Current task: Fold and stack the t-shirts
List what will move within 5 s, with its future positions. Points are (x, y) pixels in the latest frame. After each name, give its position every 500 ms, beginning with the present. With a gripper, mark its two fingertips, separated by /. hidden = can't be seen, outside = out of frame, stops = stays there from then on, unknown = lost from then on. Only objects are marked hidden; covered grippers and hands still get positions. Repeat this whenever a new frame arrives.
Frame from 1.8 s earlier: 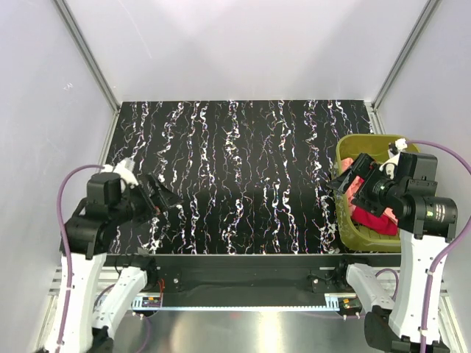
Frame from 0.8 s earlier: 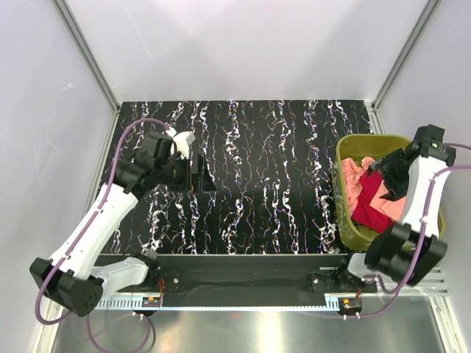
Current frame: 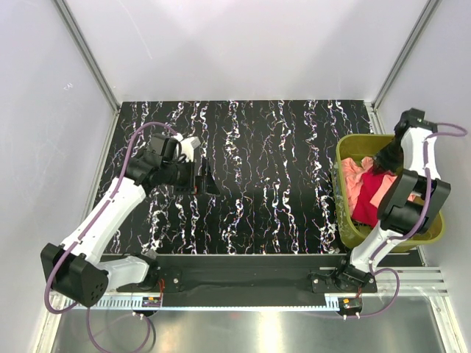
red t-shirt: (375, 200) (397, 150) (292, 161) (219, 172) (216, 178) (213, 184) (211, 177) (226, 187) (245, 208) (255, 219) (255, 219)
robot's left gripper: (198, 193)/(219, 193) (195, 195)/(216, 191) (182, 190)/(204, 183) (145, 195)/(170, 184) (170, 206)/(194, 197) (187, 210)/(205, 203) (190, 188)/(191, 187) (156, 164)/(159, 163) (157, 158)/(178, 155) (182, 226)/(207, 225) (196, 232)/(218, 228)
robot's right gripper: (375, 173)/(375, 173) (422, 97)/(422, 97) (326, 21)/(326, 21) (234, 161)/(251, 172) (233, 167)/(250, 170) (232, 153)/(247, 157) (233, 152)/(233, 152) (268, 163)/(268, 163) (267, 177)/(282, 179) (264, 231)/(286, 233) (258, 237)/(273, 238)

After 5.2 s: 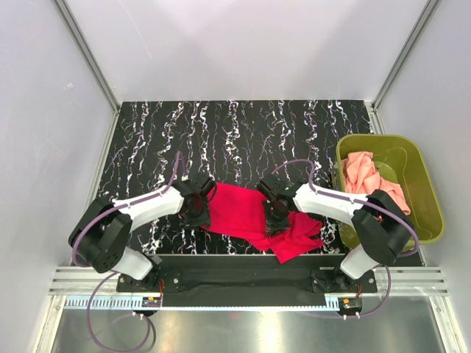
red t-shirt: (255, 219) (248, 218) (230, 210) (230, 213) (230, 213) (229, 213) (229, 213) (230, 212) (234, 211) (238, 210) (238, 210)
robot's left gripper: (198, 228)/(206, 227) (192, 200)/(192, 200) (173, 154)/(194, 151) (183, 212)/(205, 211) (185, 220)/(194, 218) (166, 203)/(175, 201) (182, 211)/(204, 209) (187, 205)/(188, 204) (158, 204)/(177, 201) (184, 208)/(189, 207) (185, 217)/(189, 217)
robot's right gripper: (267, 237)/(270, 237) (263, 223)/(263, 223) (253, 169)/(271, 172) (245, 229)/(262, 231) (258, 214)/(263, 215) (267, 194)/(275, 195) (237, 223)/(254, 225) (259, 221)/(259, 221) (285, 206)/(286, 206) (275, 203)/(287, 205) (276, 214)/(287, 216)

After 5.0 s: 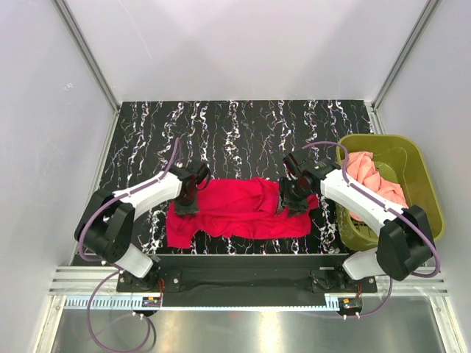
robot's left gripper: (185, 218)/(189, 218) (178, 222)/(185, 221) (174, 226)/(181, 225) (177, 225)/(177, 225) (191, 206)/(191, 206) (198, 212)/(198, 212) (200, 212)/(200, 212) (200, 212)/(200, 212) (199, 213)/(201, 213) (196, 217)/(202, 217) (197, 219)/(205, 219)
robot's right gripper: (275, 214)/(287, 216) (273, 212)/(284, 215) (274, 215)/(284, 217) (276, 219)/(287, 221) (279, 221)/(290, 224) (278, 217)/(289, 220) (279, 213)/(285, 215) (279, 213)/(284, 216) (285, 214)/(285, 214) stops

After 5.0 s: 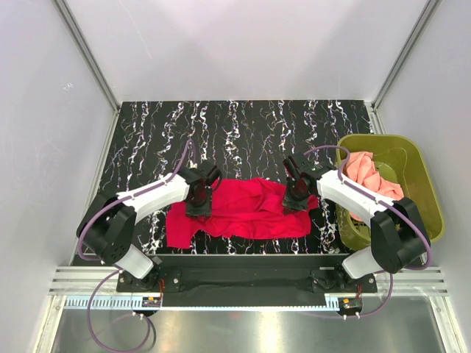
red t-shirt: (238, 210) (238, 210) (246, 188) (237, 147) (227, 130) (233, 123) (240, 123) (253, 172) (252, 195) (236, 185) (237, 178)
robot's left gripper: (197, 218)/(205, 219) (197, 213)/(197, 213) (165, 145)/(165, 145) (98, 125)/(98, 125) (67, 103)/(67, 103) (95, 74)/(95, 74) (82, 88)/(82, 88) (94, 101)/(94, 101) (152, 135)/(152, 135) (155, 130)/(155, 130) (161, 124)/(161, 124)
robot's right gripper: (284, 213)/(284, 213) (285, 212)/(285, 212) (320, 122)/(320, 122) (376, 69)/(376, 69) (404, 50)/(404, 50) (369, 21)/(369, 21) (410, 42)/(410, 42) (426, 57)/(426, 57) (303, 102)/(303, 102) (292, 95)/(292, 95) (299, 91)/(299, 91)

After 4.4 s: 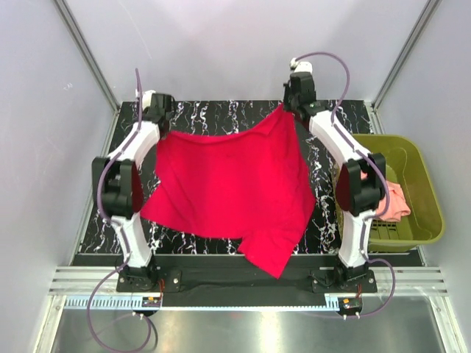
red t-shirt: (236, 187) (237, 180) (237, 173) (238, 171) (237, 177) stops
robot's left gripper: (154, 135)/(154, 135) (160, 124)/(160, 124) (162, 125)/(162, 125) (156, 133)/(156, 133) (154, 141)/(154, 141) (156, 145)/(158, 145) (148, 151)/(159, 151) (135, 155)/(153, 151) (159, 141)/(167, 137) (164, 152)/(171, 148) (164, 152)/(172, 146)
robot's right gripper: (288, 101)/(288, 101) (299, 90)/(299, 90) (297, 103)/(297, 103) (304, 112)/(304, 112) (303, 141)/(303, 141) (304, 158)/(304, 158) (302, 168)/(303, 169) (296, 152)/(308, 157) (289, 131)/(298, 135) (299, 136)/(303, 137) (302, 132)/(311, 136)

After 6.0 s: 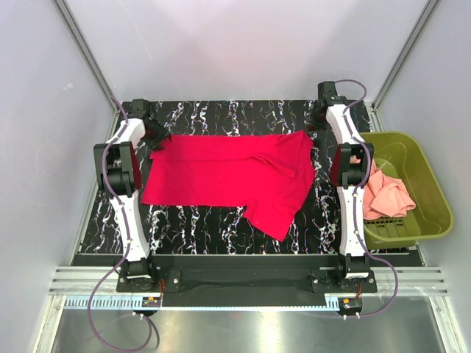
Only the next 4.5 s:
robot's left gripper: (163, 149)/(170, 142) (149, 157)/(166, 144) (139, 189)/(155, 177) (138, 214)/(149, 204) (137, 215)/(144, 208) (140, 209)/(140, 209) (140, 209)/(140, 209) (138, 214)/(140, 212) (144, 191)/(156, 181) (233, 160)/(242, 157)
robot's right gripper: (310, 129)/(310, 129) (298, 126)/(307, 129) (264, 181)/(281, 181) (275, 232)/(288, 232) (279, 238)/(293, 239) (275, 236)/(289, 239) (277, 237)/(278, 238) (285, 241)/(291, 244) (279, 182)/(288, 184) (288, 148)/(299, 152)

